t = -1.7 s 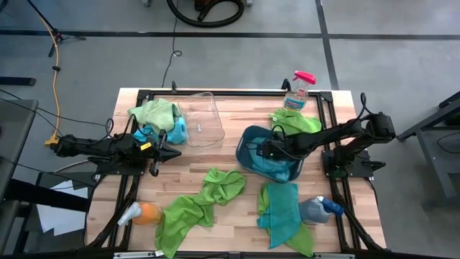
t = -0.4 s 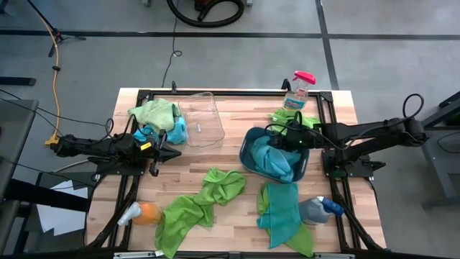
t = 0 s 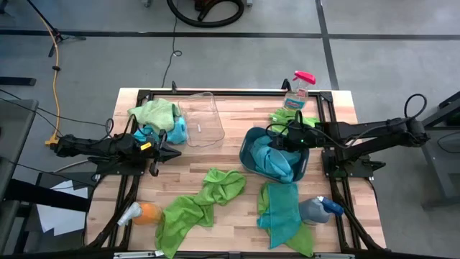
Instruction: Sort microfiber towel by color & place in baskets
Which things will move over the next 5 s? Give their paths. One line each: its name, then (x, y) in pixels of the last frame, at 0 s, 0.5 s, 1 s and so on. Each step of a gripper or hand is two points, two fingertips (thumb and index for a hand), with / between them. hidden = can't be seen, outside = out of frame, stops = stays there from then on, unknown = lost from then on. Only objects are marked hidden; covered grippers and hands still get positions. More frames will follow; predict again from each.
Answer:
robot's right gripper: (268, 144)/(273, 146) (265, 132)/(271, 133) (244, 140)/(251, 141) (239, 130)/(245, 132) (234, 113)/(239, 114) (238, 157)/(240, 154) (277, 199)/(280, 192) (285, 207)/(289, 199) (282, 207)/(288, 200) (281, 205)/(288, 199) (281, 204)/(282, 203)

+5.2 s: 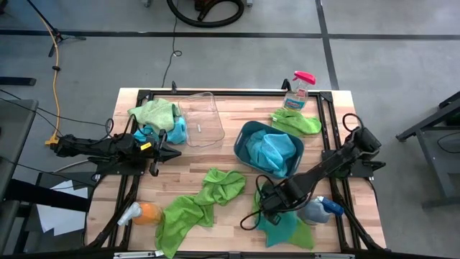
teal towel: (277, 217) (271, 217) (269, 217) (268, 217) (268, 218) (266, 219) (265, 220) (265, 220) (265, 220) (264, 220) (261, 223)
green towel: (283, 217) (275, 213) (272, 211) stops
robot's right gripper: (278, 206)/(279, 205) (271, 207)/(271, 207) (267, 210)/(269, 208) (267, 212)/(271, 206) (273, 213)/(273, 213) (269, 211)/(271, 207) (271, 213)/(275, 207) (283, 223)/(288, 216) (278, 222)/(285, 217) (271, 220)/(277, 217) (268, 225)/(268, 225)

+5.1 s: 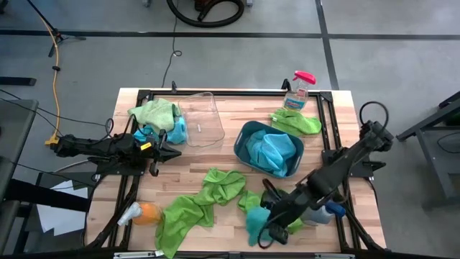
teal towel: (261, 224) (257, 165) (261, 150) (265, 152) (266, 154) stops
robot's right gripper: (265, 227)/(265, 226) (255, 168)/(255, 168) (265, 133)/(265, 133) (277, 139)/(277, 139) (267, 145)/(267, 145) (262, 154)/(262, 154) (259, 154)/(262, 155) (264, 145)/(272, 143) (261, 127)/(269, 124) (271, 125)/(278, 119) (269, 137)/(272, 129)

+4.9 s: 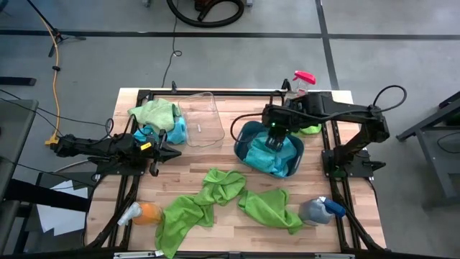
bright blue towel: (162, 132) (162, 132) (162, 132) (162, 132) (162, 132) (162, 132) (162, 132) (162, 132) (162, 132) (172, 127) (188, 119)
passer-by's hand: outside outside outside outside outside outside outside (89, 11)/(88, 17) (119, 13)/(117, 19) (192, 19)/(188, 25) (279, 27)/(274, 33)
robot's left gripper: (181, 154)/(181, 154) (181, 150)/(181, 150) (177, 145)/(177, 145) (176, 129)/(175, 131) (171, 121)/(177, 127) (173, 120)/(180, 127) (175, 120)/(181, 127) (179, 123)/(184, 130) (178, 121)/(183, 128) (179, 126)/(179, 126) (177, 105)/(177, 105)
robot's right gripper: (270, 133)/(274, 125) (281, 149)/(285, 141) (275, 159)/(279, 154) (272, 156)/(275, 151) (272, 155)/(275, 150) (272, 156)/(275, 150) (272, 155)/(275, 150) (272, 155)/(275, 150) (272, 153)/(275, 148) (272, 153)/(275, 148) (267, 150)/(269, 144)

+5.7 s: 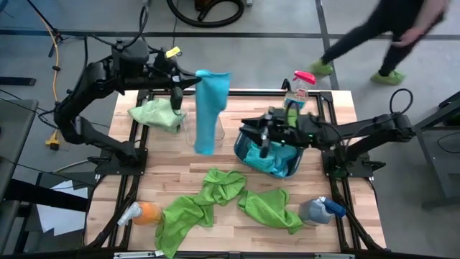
bright blue towel: (210, 108) (216, 97) (207, 103) (209, 110) (215, 99) (218, 99) (218, 108) (224, 115) (227, 111) (233, 112) (260, 113)
robot's left gripper: (201, 78)/(201, 78) (207, 65)/(207, 65) (194, 74)/(194, 74) (201, 77)/(201, 77) (218, 81)/(218, 81) (217, 74)/(217, 74) (227, 71)/(227, 71) (234, 73)/(234, 73) (232, 71)/(232, 71) (222, 74)/(222, 84) (189, 81)/(190, 91)
robot's right gripper: (240, 129)/(242, 122) (221, 124)/(228, 109) (219, 120)/(226, 104) (213, 132)/(213, 114) (210, 119)/(214, 102) (211, 103)/(219, 86) (210, 121)/(212, 101) (212, 132)/(211, 110) (211, 116)/(211, 115) (215, 109)/(215, 109) (248, 110)/(248, 110)

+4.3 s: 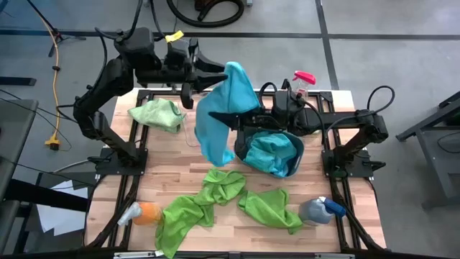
bright blue towel: (224, 113) (246, 109) (273, 118) (271, 127) (269, 139) (269, 144) (270, 147) stops
robot's left gripper: (227, 70)/(227, 76) (198, 81)/(198, 92) (198, 94)/(199, 102) (199, 101)/(199, 107) (195, 101)/(195, 108) stops
robot's right gripper: (211, 112)/(211, 112) (234, 106)/(234, 106) (267, 120)/(267, 120) (258, 116)/(258, 116) (256, 148)/(256, 148) (253, 154)/(253, 154) (252, 158)/(252, 158) (251, 158)/(259, 157) (262, 149)/(272, 148) (269, 128)/(278, 128) (263, 113)/(268, 106)

